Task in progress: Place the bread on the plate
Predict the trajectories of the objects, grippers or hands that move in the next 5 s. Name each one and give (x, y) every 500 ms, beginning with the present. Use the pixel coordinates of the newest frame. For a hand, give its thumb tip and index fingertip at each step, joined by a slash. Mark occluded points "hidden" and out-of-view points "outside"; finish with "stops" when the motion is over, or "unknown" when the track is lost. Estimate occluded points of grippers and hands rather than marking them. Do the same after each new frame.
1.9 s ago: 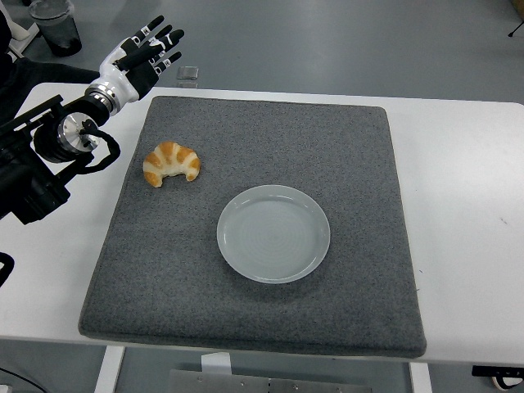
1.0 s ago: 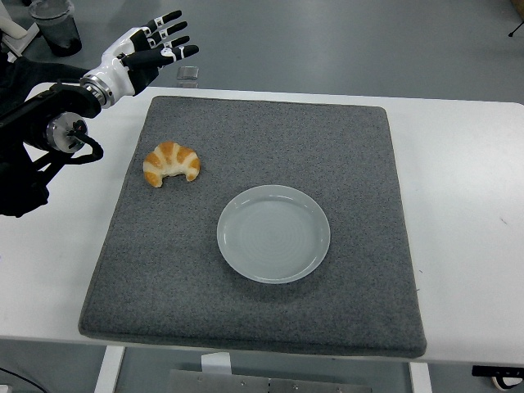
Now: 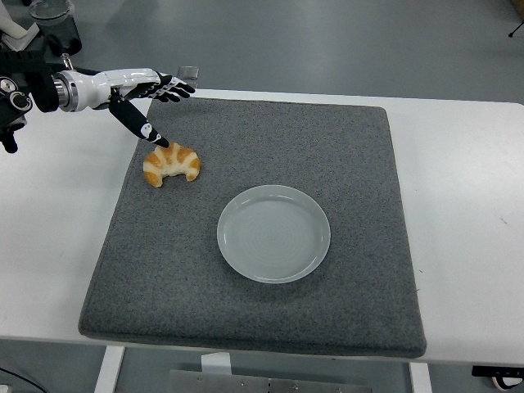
golden croissant: (171, 162) (171, 162) (171, 162) (171, 162) (171, 162) (171, 162) (171, 162) (171, 161) (174, 162) (181, 154) (178, 113)
black and white robot hand: (168, 146)/(194, 90) (154, 164)/(190, 114) (154, 176)/(189, 128) (165, 181)/(197, 132) (174, 184)/(205, 133) (174, 184)/(204, 138) (175, 179)/(201, 147) (176, 175)/(197, 154) (179, 175)/(199, 155) (187, 167)/(207, 147) (184, 127)/(206, 107)

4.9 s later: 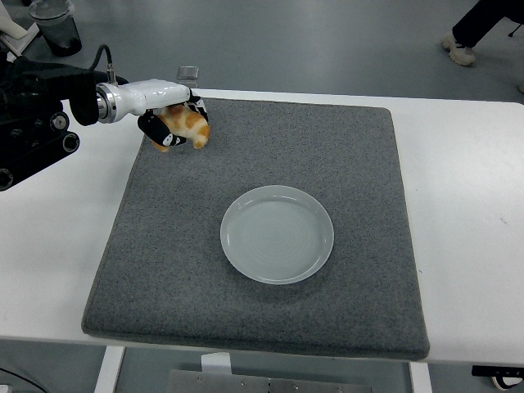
golden croissant: (180, 126) (167, 49) (190, 27) (252, 85) (310, 146) (303, 196) (286, 223) (278, 233) (272, 237) (268, 237) (268, 237)
black and white robot hand: (186, 140)/(207, 120) (174, 67)/(198, 43) (197, 46)/(225, 20) (257, 104)/(290, 82) (313, 165)/(349, 148) (304, 212)/(339, 200) (287, 236)/(319, 227) (278, 245)/(310, 237) (272, 250)/(306, 241) (261, 255)/(319, 230) (277, 241)/(345, 202)

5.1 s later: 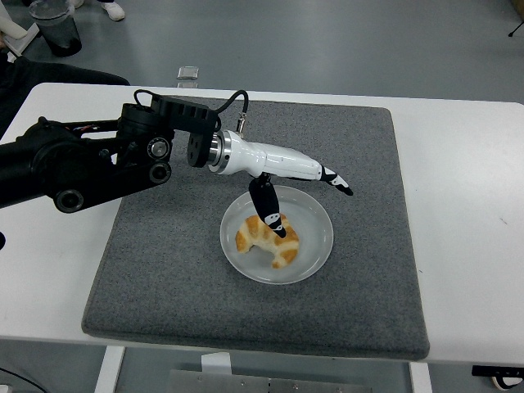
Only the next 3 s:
black and white robot hand: (284, 236)/(352, 194) (309, 174)/(365, 110) (292, 81)/(315, 17) (240, 11)/(229, 0) (179, 3)/(160, 2) (178, 20)/(160, 9) (177, 29)/(161, 14)

